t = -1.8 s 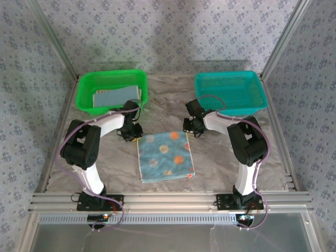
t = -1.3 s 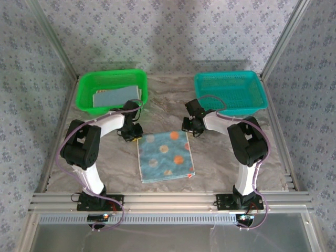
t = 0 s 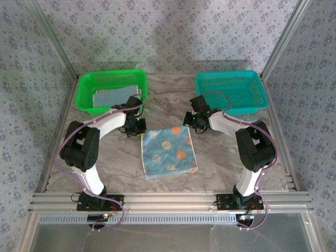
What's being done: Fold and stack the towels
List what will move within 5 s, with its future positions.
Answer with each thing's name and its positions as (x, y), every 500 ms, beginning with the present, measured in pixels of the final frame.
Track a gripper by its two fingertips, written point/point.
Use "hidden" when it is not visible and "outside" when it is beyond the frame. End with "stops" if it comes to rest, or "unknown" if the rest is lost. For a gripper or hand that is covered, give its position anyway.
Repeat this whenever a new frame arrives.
blue polka-dot towel: (169, 152) (168, 150) (169, 152) (169, 155) (170, 157) (169, 158) stops
robot's left gripper: (142, 133)/(142, 133) (140, 132)/(140, 132) (141, 137)/(141, 137) (142, 142)/(142, 142) (143, 149)/(143, 149) (143, 154)/(143, 154) (143, 159)/(143, 159) (142, 164)/(144, 164) (135, 163)/(142, 164) (134, 169)/(141, 166) (141, 171)/(146, 168)
robot's right gripper: (187, 123)/(187, 123) (189, 123)/(189, 123) (192, 128)/(192, 128) (192, 135)/(193, 135) (195, 143)/(195, 143) (195, 147)/(195, 147) (196, 153)/(196, 153) (195, 155)/(197, 155) (193, 152)/(199, 152) (192, 155)/(198, 155) (192, 161)/(197, 161)

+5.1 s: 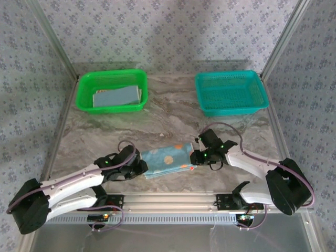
blue polka-dot towel: (168, 160) (168, 160) (169, 161) (170, 163) (170, 163) (169, 163) (167, 164) (165, 164) (161, 159) (145, 137) (130, 108)
robot's left gripper: (142, 171)/(146, 168) (145, 169)/(145, 169) (145, 172)/(145, 172) (142, 180)/(148, 178) (139, 174)/(147, 170) (141, 173)/(148, 169) (143, 173)/(151, 169) (143, 173)/(147, 171) (141, 160)/(141, 160) (132, 129)/(132, 129) (122, 97)/(122, 97)
robot's right gripper: (192, 161)/(196, 161) (195, 160)/(195, 160) (196, 161)/(197, 161) (196, 163)/(198, 163) (193, 159)/(199, 159) (193, 157)/(199, 157) (194, 159)/(200, 158) (195, 157)/(201, 157) (192, 151)/(208, 152) (188, 137)/(205, 138) (186, 130)/(203, 130)

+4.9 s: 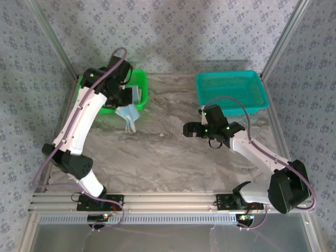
blue polka-dot towel: (129, 115) (127, 93) (122, 86) (133, 83) (138, 84) (138, 83) (129, 85) (119, 90) (112, 97) stops
robot's left gripper: (124, 103)/(124, 103) (115, 73)/(115, 73) (113, 71)/(113, 71) (126, 70)/(126, 70) (135, 68)/(135, 68) (136, 67)/(136, 67) (123, 74)/(123, 74) (95, 89)/(100, 87) (86, 90)/(99, 85) (94, 104)/(112, 97) (81, 146)/(99, 137)
robot's right gripper: (186, 130)/(203, 130) (186, 130)/(203, 131) (189, 131)/(206, 132) (190, 132)/(207, 133) (191, 132)/(208, 134) (191, 133)/(208, 134) (190, 133)/(208, 135) (187, 132)/(205, 133) (186, 132)/(204, 133) (200, 120)/(219, 123) (222, 121)/(241, 123)

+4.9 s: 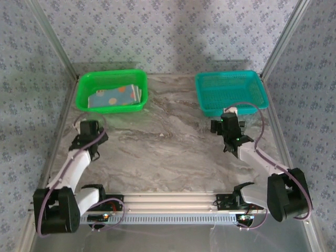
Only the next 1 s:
robot's left gripper: (82, 142)/(99, 133) (88, 128)/(106, 123) (90, 123)/(108, 119)
robot's right gripper: (216, 122)/(236, 123) (227, 123)/(245, 125) (225, 119)/(243, 121)

